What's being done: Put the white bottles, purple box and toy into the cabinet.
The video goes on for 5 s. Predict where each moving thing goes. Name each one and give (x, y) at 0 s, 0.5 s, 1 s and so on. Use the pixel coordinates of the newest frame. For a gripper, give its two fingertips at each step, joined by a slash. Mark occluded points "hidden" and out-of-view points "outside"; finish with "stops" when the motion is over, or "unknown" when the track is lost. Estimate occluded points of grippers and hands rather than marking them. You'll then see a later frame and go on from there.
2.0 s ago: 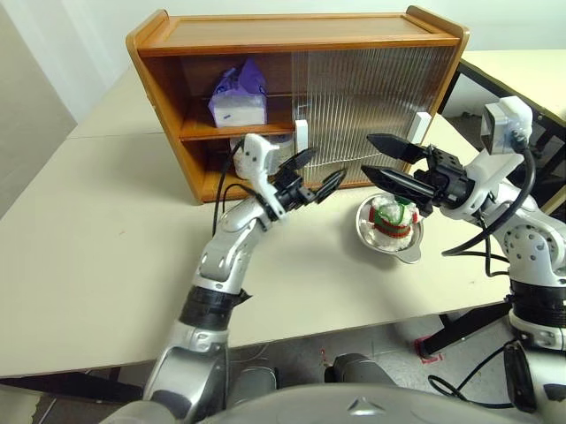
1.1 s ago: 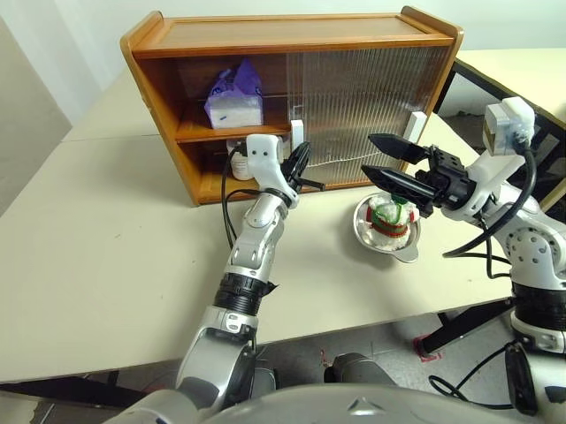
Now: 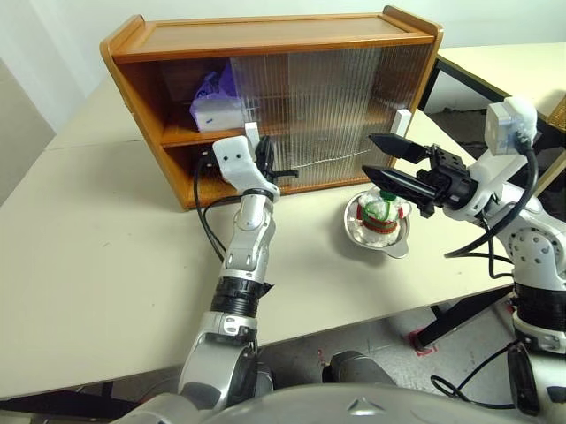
ribbed glass sliding door with white handle: (310, 122) (241, 126) (218, 125) (227, 124) (234, 123) (232, 122) (227, 123) (227, 123) (217, 124) (224, 123) (223, 123)
cracked ribbed glass sliding door with white handle: (351, 117) (346, 118) (351, 117) (360, 117) (370, 117) (369, 116) (366, 116) (366, 116) (356, 115) (346, 116) (322, 117)
white plush toy with green hat and sweater: (378, 216) (374, 213) (378, 215) (385, 218) (391, 221) (391, 221) (389, 221) (389, 221) (382, 219) stops
steel bowl with handles: (377, 221) (372, 218) (376, 220) (382, 222) (389, 226) (389, 227) (386, 226) (386, 226) (378, 224) stops
left gripper: (264, 136)/(269, 137) (203, 144)/(208, 145) (179, 142)/(184, 143) (198, 140)/(226, 140) (242, 138)/(274, 151) (237, 146)/(260, 172) (233, 154)/(253, 181) (235, 151)/(256, 178) (236, 150)/(256, 178) (238, 148)/(258, 175) (237, 147)/(258, 173)
right gripper: (369, 136)/(362, 167) (365, 139)/(360, 170) (363, 138)/(358, 170) (363, 137)/(358, 168) (369, 133)/(361, 161) (404, 123)/(385, 136) (441, 130)/(416, 135) (432, 126)/(428, 128) (424, 111)/(422, 114) (412, 117)/(409, 120) (388, 123)/(386, 127)

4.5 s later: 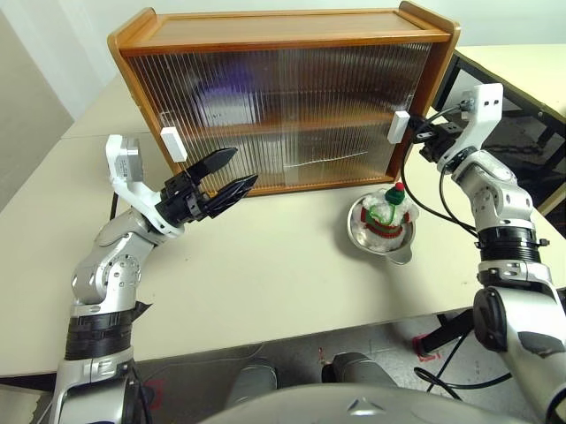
cracked ribbed glass sliding door with white handle: (346, 116) (322, 117) (298, 119) (277, 120) (264, 121) (252, 122) (247, 122) (245, 124) (248, 124) (253, 123) (256, 123)
left gripper: (238, 148)/(258, 175) (237, 147)/(258, 173) (236, 145)/(258, 171) (238, 144)/(260, 171) (243, 144)/(264, 171) (247, 144)/(267, 171) (250, 144)/(269, 172) (248, 147)/(268, 174) (246, 148)/(266, 175) (241, 147)/(263, 174) (238, 146)/(260, 173)
right gripper: (412, 117)/(409, 120) (388, 123)/(386, 127) (363, 130)/(362, 133) (355, 130)/(353, 134) (375, 127)/(371, 131) (395, 123)/(389, 128) (420, 142)/(405, 151) (417, 185)/(400, 199) (411, 210)/(394, 228) (402, 207)/(389, 222) (398, 209)/(394, 216)

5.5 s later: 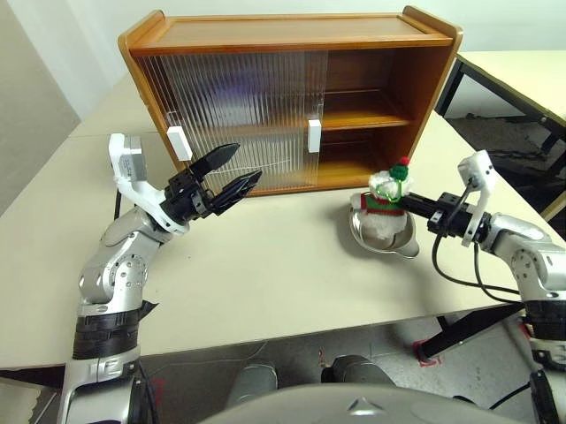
white plush toy with green hat and sweater: (384, 200) (382, 143) (388, 116) (385, 93) (369, 86) (362, 82) (359, 77) (360, 79) (354, 89) (355, 91) (361, 91)
left gripper: (240, 144)/(263, 171) (246, 142)/(267, 169) (245, 150)/(267, 177) (246, 152)/(267, 178) (244, 152)/(267, 178) (244, 152)/(267, 179) (244, 152)/(267, 179) (246, 151)/(268, 178) (248, 152)/(270, 179) (248, 154)/(270, 181) (246, 157)/(267, 183)
right gripper: (401, 194)/(396, 201) (402, 136)/(398, 143) (408, 110)/(403, 117) (402, 88)/(397, 95) (383, 83)/(380, 89) (368, 82)/(364, 87) (372, 74)/(348, 85) (392, 79)/(362, 88) (418, 119)/(395, 127) (419, 162)/(409, 166) (419, 193)/(420, 205)

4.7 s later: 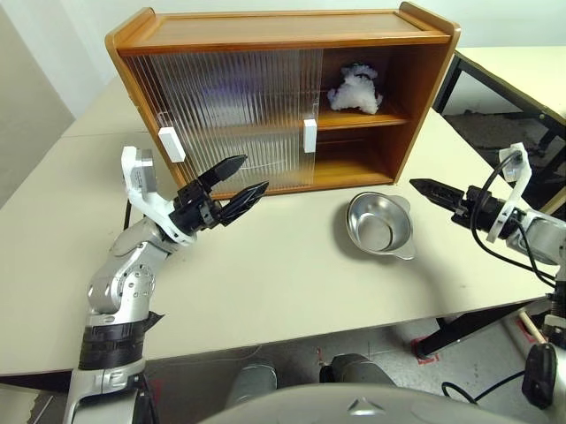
steel bowl with handles: (380, 224) (386, 226) (384, 226) (383, 226) (380, 225) (382, 226) (387, 227) (379, 218) (369, 193) (356, 161) (356, 158)
right gripper: (413, 179)/(409, 181) (424, 202)/(426, 222) (424, 238)/(424, 261) (422, 240)/(417, 261) (420, 240)/(412, 262) (417, 240)/(409, 263) (408, 240)/(400, 261) (396, 237)/(394, 243) (385, 216)/(384, 219) (367, 181)/(366, 184) (365, 174)/(364, 178)

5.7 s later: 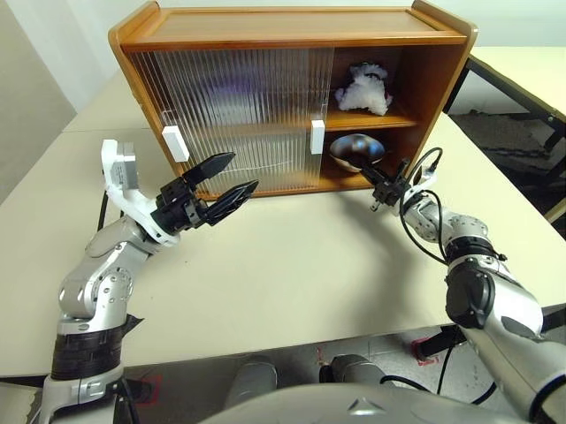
ribbed glass sliding door with white handle: (228, 123) (228, 123) (229, 123) (221, 124) (218, 125) stops
cracked ribbed glass sliding door with white handle: (258, 122) (259, 122) (259, 122) (252, 124) (248, 125) (248, 123) (256, 120) (280, 118) (324, 115) (346, 114) (356, 114)
white plush toy with green hat and sweater: (364, 91) (365, 91) (364, 91) (357, 91) (351, 91) (353, 90) (355, 88) (356, 87) (356, 87) (352, 87) (351, 88)
steel bowl with handles: (357, 153) (357, 152) (356, 152) (350, 152) (345, 152) (347, 151) (349, 149) (350, 148) (350, 148) (346, 148) (345, 148)
right gripper: (361, 165)/(360, 169) (359, 160)/(356, 169) (363, 154)/(356, 174) (355, 177)/(350, 188) (322, 188)/(320, 190) (293, 164)/(290, 166) (298, 141)/(294, 143) (328, 129)/(325, 131) (369, 125)/(365, 126) (390, 124)/(385, 125) (391, 142)/(385, 143)

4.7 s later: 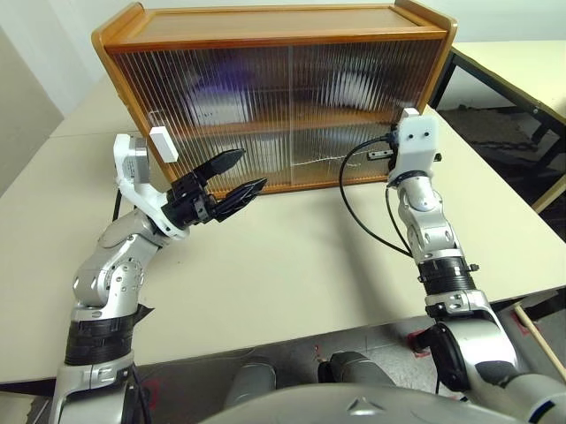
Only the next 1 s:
left gripper: (245, 149)/(267, 178) (246, 150)/(268, 178) (225, 163)/(249, 186)
right gripper: (398, 124)/(394, 125) (386, 155)/(379, 155) (432, 173)/(395, 180)

